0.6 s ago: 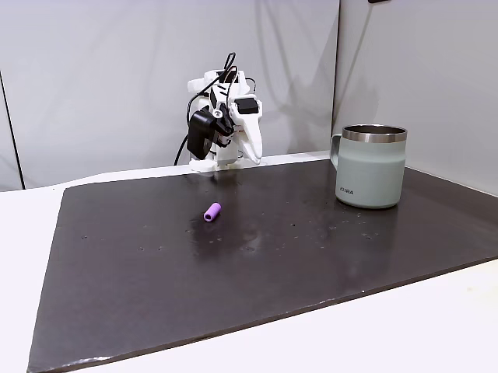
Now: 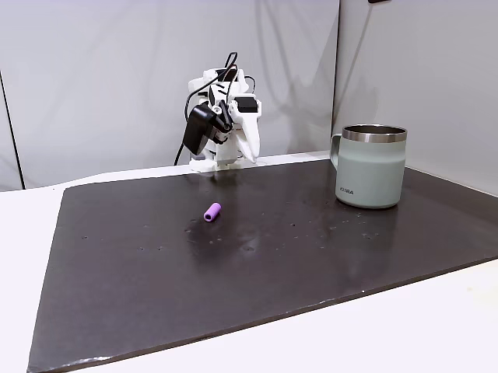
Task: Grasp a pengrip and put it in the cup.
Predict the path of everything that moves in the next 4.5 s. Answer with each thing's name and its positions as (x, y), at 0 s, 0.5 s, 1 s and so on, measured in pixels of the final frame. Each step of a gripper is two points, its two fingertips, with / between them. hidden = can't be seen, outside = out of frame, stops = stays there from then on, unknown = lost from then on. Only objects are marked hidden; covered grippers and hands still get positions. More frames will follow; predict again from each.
purple pen grip: (212, 212) (212, 212) (212, 212) (212, 212) (212, 212) (211, 206) (223, 166) (296, 96) (353, 94) (376, 107)
white robot gripper: (251, 161)/(255, 162) (230, 140)/(236, 140) (211, 132)/(222, 132) (201, 169)/(228, 173) (200, 196)/(224, 201) (204, 208)/(221, 212) (221, 166)/(233, 170) (289, 94)/(304, 99) (346, 93)/(361, 96) (370, 106)/(384, 109)

